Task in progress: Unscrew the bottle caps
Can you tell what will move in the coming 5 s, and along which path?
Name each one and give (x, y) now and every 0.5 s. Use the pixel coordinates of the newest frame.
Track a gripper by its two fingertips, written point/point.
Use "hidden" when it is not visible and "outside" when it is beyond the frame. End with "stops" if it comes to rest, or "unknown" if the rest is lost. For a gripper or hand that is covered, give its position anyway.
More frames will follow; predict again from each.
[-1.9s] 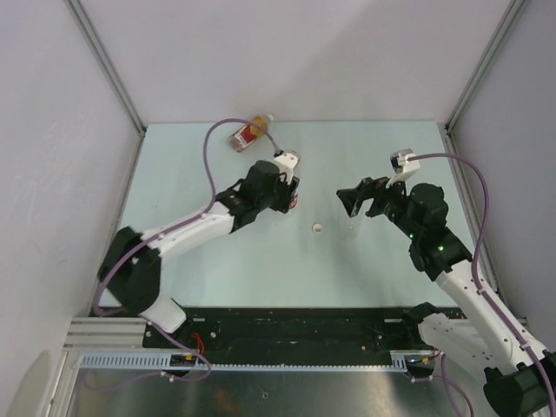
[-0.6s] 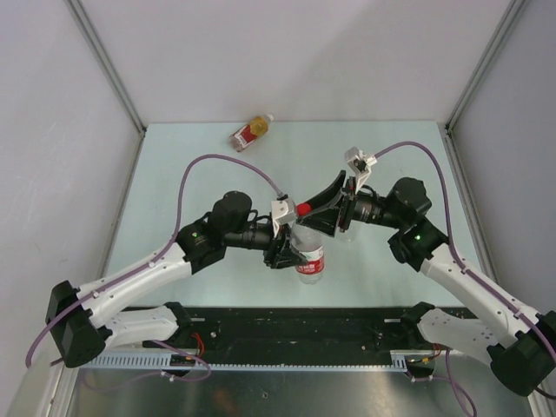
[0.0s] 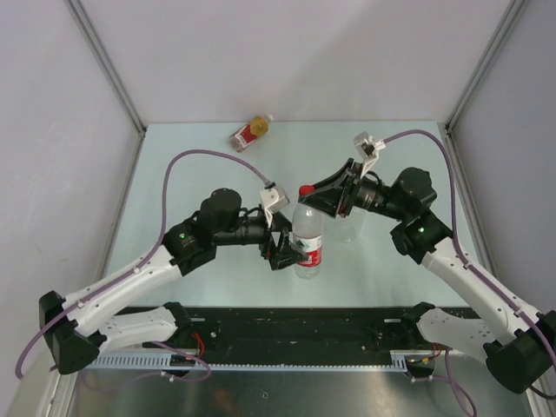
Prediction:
clear bottle with red label: (308, 235) (311, 215) (315, 210) (314, 208) (311, 210) (309, 212) (306, 214) (304, 215) (305, 215) (306, 218) (309, 228)
red bottle cap: (307, 191) (322, 165) (328, 161) (327, 159) (325, 164) (324, 172) (322, 180) (320, 181) (321, 182) (322, 184) (322, 187)
robot's left gripper: (297, 230)/(308, 256) (299, 213)/(315, 232) (308, 227)/(319, 242) (313, 238)/(317, 245) (305, 237)/(311, 246) (284, 236)/(295, 245) (281, 241)/(294, 249) stops
robot's right gripper: (300, 196)/(303, 190) (316, 168)/(318, 166) (322, 162)/(324, 160) (321, 160)/(323, 158) (322, 161)/(330, 157) (323, 161)/(334, 161) (313, 166)/(324, 171) (313, 174)/(319, 177) (310, 174)/(319, 179) (311, 176)/(316, 178) (311, 174)/(315, 175)

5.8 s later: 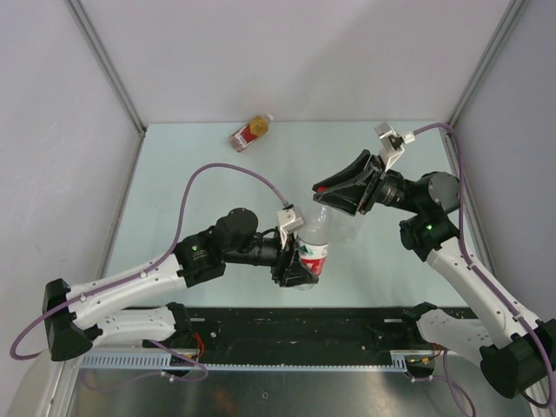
clear bottle with red label: (314, 242) (315, 254) (312, 251) (311, 240) (310, 227) (305, 215) (301, 213) (302, 215) (302, 215) (302, 216) (301, 222)
red bottle cap: (322, 192) (327, 207) (323, 207) (323, 198) (325, 188) (322, 182) (319, 183) (320, 186) (319, 187) stops
robot's left gripper: (314, 267)/(319, 280) (316, 283)/(316, 298) (316, 272)/(317, 287) (309, 261)/(313, 275) (298, 245)/(308, 257) (286, 236)/(297, 247) (276, 234)/(289, 244) (275, 235)/(287, 245) (274, 237)/(287, 247) (274, 237)/(286, 247) (277, 240)/(290, 251)
robot's right gripper: (314, 195)/(313, 187) (320, 218)/(315, 207) (324, 218)/(318, 192) (334, 205)/(335, 176) (327, 183)/(339, 169) (321, 176)/(337, 172) (316, 174)/(331, 175) (314, 177)/(323, 179) (315, 181)/(318, 182) stops

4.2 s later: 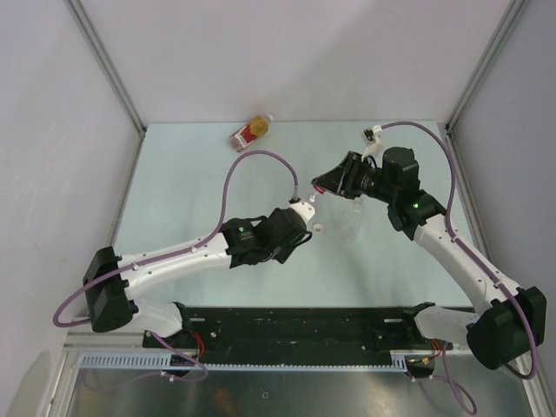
clear bottle with red label: (302, 215) (301, 217) (301, 226) (310, 239) (308, 242) (306, 244) (304, 247) (299, 227) (307, 217) stops
red bottle cap: (319, 188) (319, 189) (319, 193) (326, 196) (322, 199) (318, 201) (314, 204) (305, 185) (318, 178) (325, 176) (324, 177)
robot's left gripper: (274, 237)/(287, 247) (274, 238)/(287, 248) (281, 246)/(293, 257) (301, 262)/(308, 276) (310, 284)/(309, 300) (312, 288)/(309, 304) (311, 268)/(310, 286) (300, 244)/(306, 260) (297, 238)/(308, 250) stops
robot's right gripper: (314, 182)/(319, 183) (314, 182)/(319, 182) (314, 186)/(318, 184) (319, 197)/(320, 190) (328, 219)/(325, 207) (330, 224)/(327, 212) (330, 233)/(320, 196) (327, 199)/(328, 172) (326, 180)/(334, 161) (318, 179)/(330, 164) (318, 175)/(323, 170)

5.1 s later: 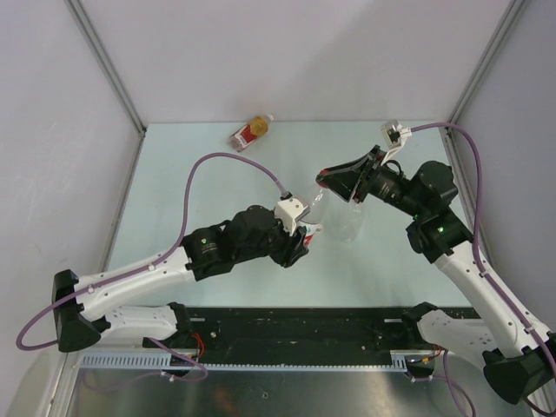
clear bottle with red label: (310, 215) (311, 227) (313, 245) (317, 260) (322, 257) (320, 251) (293, 225) (265, 207) (254, 206) (246, 211) (257, 220)
red bottle cap: (324, 177) (322, 183) (328, 201) (335, 216) (344, 210) (349, 188) (337, 182) hidden hidden (286, 262) (286, 262)
robot's left gripper: (297, 238)/(308, 250) (304, 247)/(313, 260) (312, 272)/(314, 287) (315, 289)/(312, 305) (320, 284)/(317, 300) (321, 273)/(321, 289) (293, 242)/(301, 255) (272, 228)/(284, 237) (246, 235)/(260, 239) (245, 238)/(260, 241) (253, 242)/(267, 248)
robot's right gripper: (318, 175)/(322, 171) (315, 185)/(317, 177) (319, 208)/(316, 197) (329, 223)/(324, 210) (339, 215)/(334, 202) (345, 192)/(341, 180) (334, 177)/(335, 169) (291, 221)/(296, 215) (285, 258)/(291, 254) (278, 254)/(297, 243) (288, 227)/(304, 215)

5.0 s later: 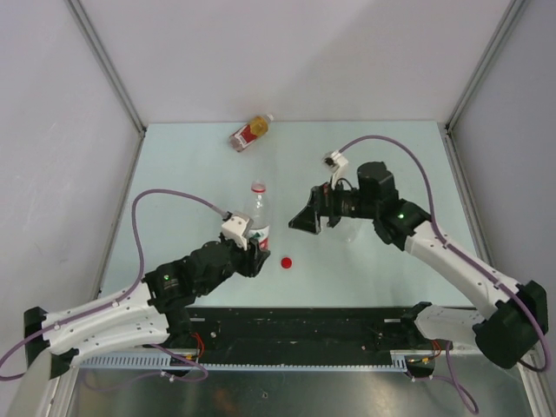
clear bottle with red label: (258, 221) (287, 233) (296, 237) (298, 239) (299, 234) (297, 215) (295, 212) (296, 216) (298, 225) (307, 258) (329, 278)
robot's left gripper: (256, 244)/(269, 251) (286, 255)/(295, 268) (289, 257)/(297, 269) (278, 241)/(297, 266) (268, 231)/(290, 255) (264, 227)/(288, 250) (256, 221)/(282, 242) (253, 220)/(280, 239) (245, 220)/(274, 234) (233, 213)/(261, 219) (237, 179)/(264, 182)
robot's right gripper: (289, 224)/(305, 212) (297, 206)/(301, 191) (298, 200)/(299, 195) (299, 201)/(301, 196) (298, 199)/(304, 194) (288, 182)/(296, 178) (286, 181)/(294, 177) (278, 181)/(304, 166) (298, 167)/(325, 152) (307, 181)/(331, 169) (312, 187)/(337, 177)

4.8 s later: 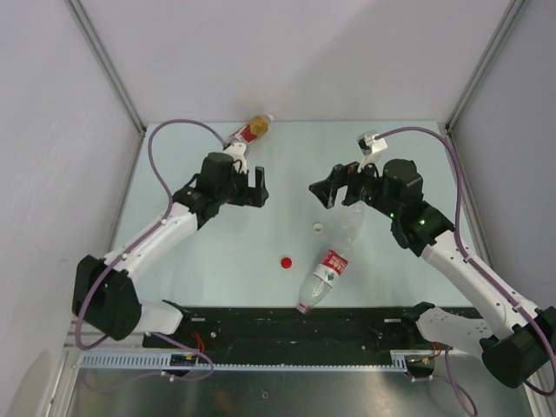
clear bottle with red label: (324, 276) (338, 283) (350, 292) (354, 295) stops
yellow drink bottle: (251, 132) (251, 132) (251, 132) (255, 132) (260, 131) (269, 131) (277, 133) (277, 134) (279, 134) (281, 135) (283, 134)
robot's left gripper: (239, 190)/(266, 194) (237, 152)/(264, 155) (232, 134)/(257, 138) (228, 132)/(252, 135) (239, 137)/(254, 140) (256, 147)/(269, 152) (263, 133)/(281, 142) (254, 119)/(275, 130) (260, 133)/(280, 142) (266, 138)/(279, 144) (270, 141)/(276, 144)
robot's right gripper: (311, 186)/(336, 176) (318, 184)/(343, 175) (321, 182)/(346, 175) (323, 181)/(348, 176) (327, 183)/(352, 179) (328, 186)/(353, 183) (330, 188)/(355, 184) stops

